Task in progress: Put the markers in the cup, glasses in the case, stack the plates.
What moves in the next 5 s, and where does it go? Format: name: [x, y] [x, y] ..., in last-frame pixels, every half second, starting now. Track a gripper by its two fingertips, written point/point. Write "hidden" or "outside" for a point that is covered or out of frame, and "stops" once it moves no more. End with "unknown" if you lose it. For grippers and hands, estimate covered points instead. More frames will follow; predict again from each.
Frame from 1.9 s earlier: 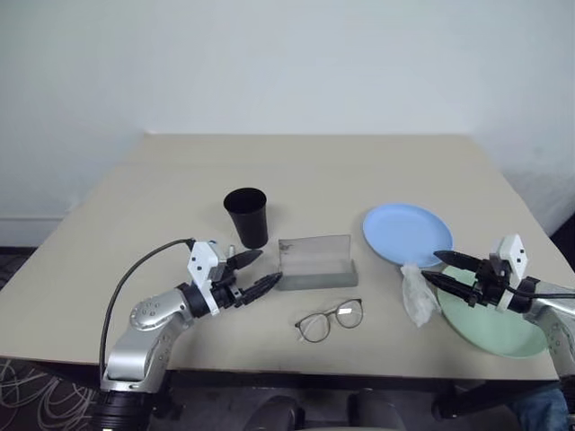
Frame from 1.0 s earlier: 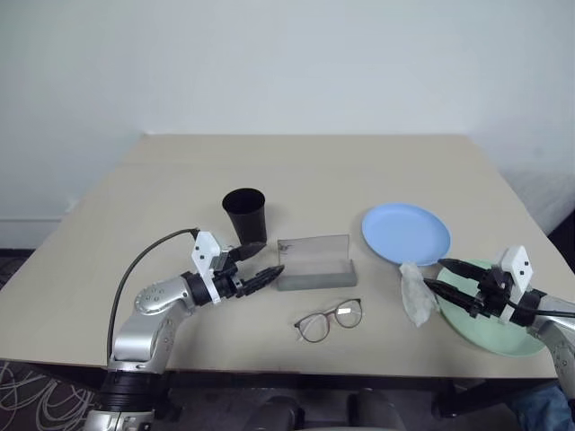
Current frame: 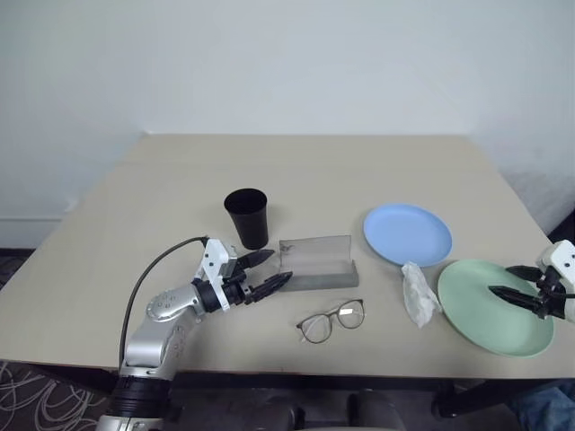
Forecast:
green plate: [496, 308] [496, 308] [496, 308] [496, 308] [489, 294] [489, 292] [487, 280] [466, 242] [411, 226] [400, 223] [391, 224]
left gripper: [275, 251]/[293, 273] [277, 250]/[295, 272] [285, 252]/[301, 276] [297, 258]/[311, 285] [304, 259]/[317, 288] [306, 260]/[319, 288] [307, 259]/[319, 288] [308, 258]/[321, 286] [312, 249]/[325, 277] [311, 249]/[324, 277] [311, 244]/[324, 273]
right gripper: [505, 268]/[488, 287] [537, 278]/[516, 290] [535, 284]/[517, 291] [527, 285]/[523, 288] [523, 269]/[521, 272] [525, 266]/[523, 269] [524, 257]/[522, 259] [505, 221]/[503, 224] [447, 207]/[446, 210] [436, 206]/[435, 208] [426, 205]/[425, 208]

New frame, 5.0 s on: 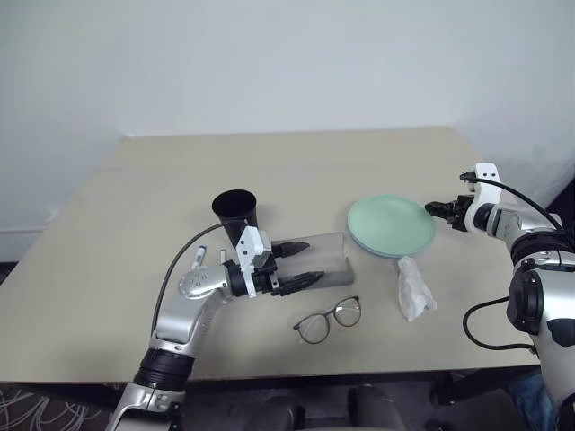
crumpled white tissue: [414, 289] [414, 289] [414, 287] [413, 279] [412, 246] [411, 214] [409, 212] [409, 216] [409, 221] stops
left gripper: [311, 244]/[324, 273] [310, 246]/[325, 273] [312, 248]/[326, 275] [313, 249]/[326, 277] [313, 249]/[327, 277] [313, 249]/[327, 277] [313, 249]/[326, 277] [314, 249]/[326, 277] [315, 249]/[325, 277] [321, 264]/[329, 293] [326, 281]/[331, 310]
right gripper: [426, 205]/[425, 208] [428, 210]/[425, 214] [423, 243]/[418, 253] [417, 258]/[412, 270] [416, 227]/[412, 235] [414, 197]/[413, 200] [409, 203]/[406, 211] [403, 221]/[398, 236] [397, 238]/[391, 261] [390, 252]/[385, 277] [387, 252]/[380, 277]

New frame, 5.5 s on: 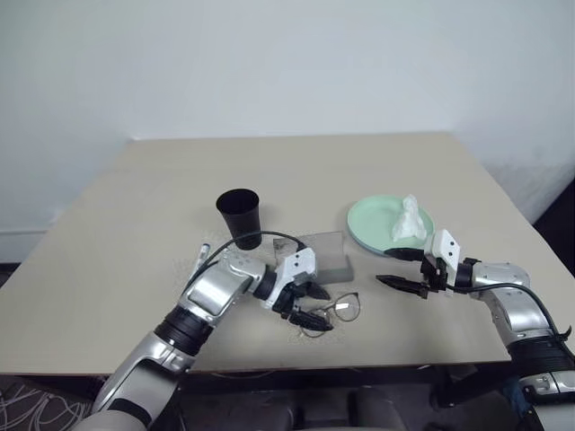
eyeglasses: [329, 314] [330, 315] [331, 316] [332, 315] [341, 281] [313, 248] [315, 261] [315, 269] stops
left gripper: [331, 298]/[333, 328] [333, 301]/[335, 322] [335, 307]/[335, 315] [336, 307]/[335, 311] [341, 273]/[341, 277] [314, 240]/[314, 243] [317, 253]/[316, 256] [317, 261]/[316, 265] [316, 255]/[316, 274] [323, 227]/[326, 254] [314, 220]/[316, 228]

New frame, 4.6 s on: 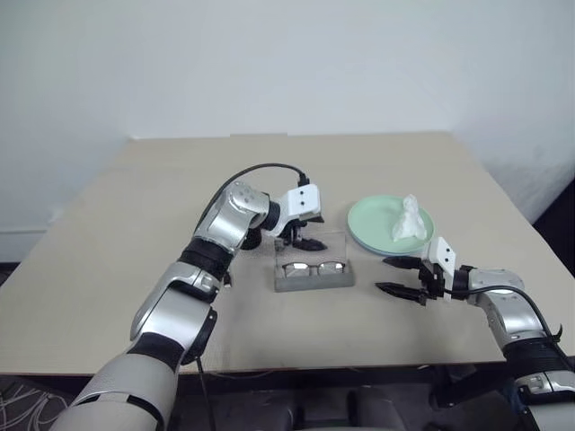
gray glasses case: [314, 262] [314, 264] [315, 269] [313, 278] [313, 278] [313, 278] [313, 278] [313, 278] [313, 278] [313, 278] [317, 279]
white marker with black cap: [227, 268] [227, 268] [227, 268] [227, 268] [227, 268] [227, 268] [227, 268] [227, 267] [226, 267] [212, 251] [186, 155]
left gripper: [324, 221]/[328, 248] [311, 220]/[313, 224] [312, 244]/[312, 248] [314, 262]/[315, 265] [303, 247]/[304, 251] [256, 253]/[259, 256] [217, 251]/[242, 254] [214, 254]/[239, 258] [225, 257]/[231, 258] [210, 243]/[217, 244] [181, 146]/[190, 146]
right gripper: [382, 260]/[375, 284] [376, 247]/[369, 273] [376, 243]/[368, 268] [375, 239]/[367, 265] [373, 238]/[365, 263] [367, 238]/[361, 263] [361, 239]/[357, 264] [364, 242]/[359, 267] [367, 241]/[362, 266] [367, 240]/[362, 265] [366, 231]/[359, 256]

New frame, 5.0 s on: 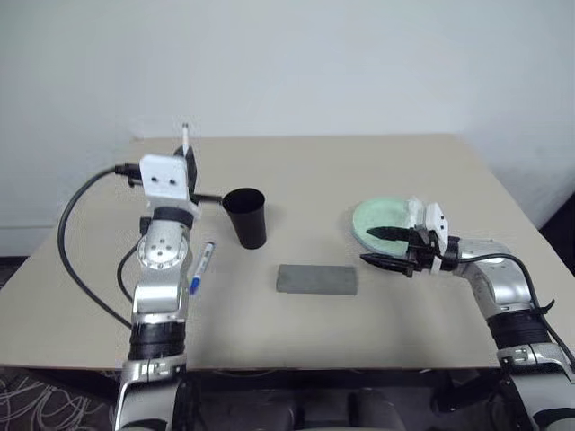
white marker with black cap: [186, 155] [226, 161] [254, 223] [249, 221] [251, 221] [251, 221] [251, 221] [251, 221] [250, 221] stops
white marker with blue cap: [201, 268] [201, 268] hidden [201, 268] [201, 268] [199, 268] [201, 267] [194, 233] [186, 146] [220, 182] [241, 217]
left gripper: [181, 146]/[190, 146] [218, 138]/[230, 140] [226, 144]/[259, 151] [189, 140]/[226, 145] [151, 210]/[190, 216] [190, 253]/[221, 260] [201, 256]/[210, 259] [192, 223]/[202, 226] [180, 134]/[192, 135] [211, 141]/[228, 145] [227, 151]/[255, 159]
right gripper: [366, 231]/[359, 256] [361, 205]/[354, 233] [362, 207]/[355, 235] [360, 210]/[354, 237] [358, 215]/[352, 242] [358, 217]/[352, 244] [359, 219]/[353, 245] [360, 218]/[353, 244] [362, 213]/[356, 240] [367, 213]/[359, 240] [373, 216]/[363, 242]

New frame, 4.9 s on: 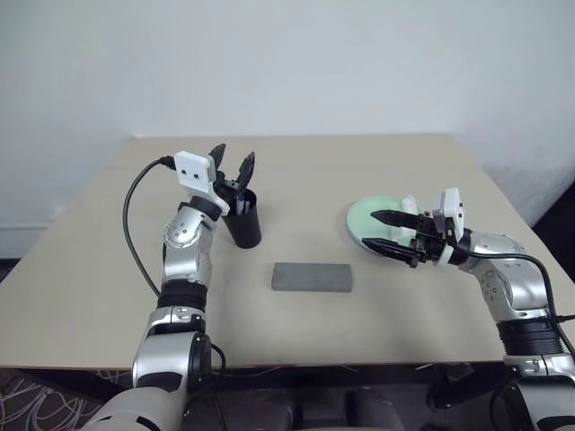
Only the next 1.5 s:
left gripper: [225, 144]/[253, 151] [236, 180]/[261, 192] [248, 217]/[268, 233] [254, 233]/[272, 251]
right gripper: [370, 214]/[361, 240] [382, 224]/[373, 249] [394, 235]/[384, 258] [411, 242]/[402, 263]

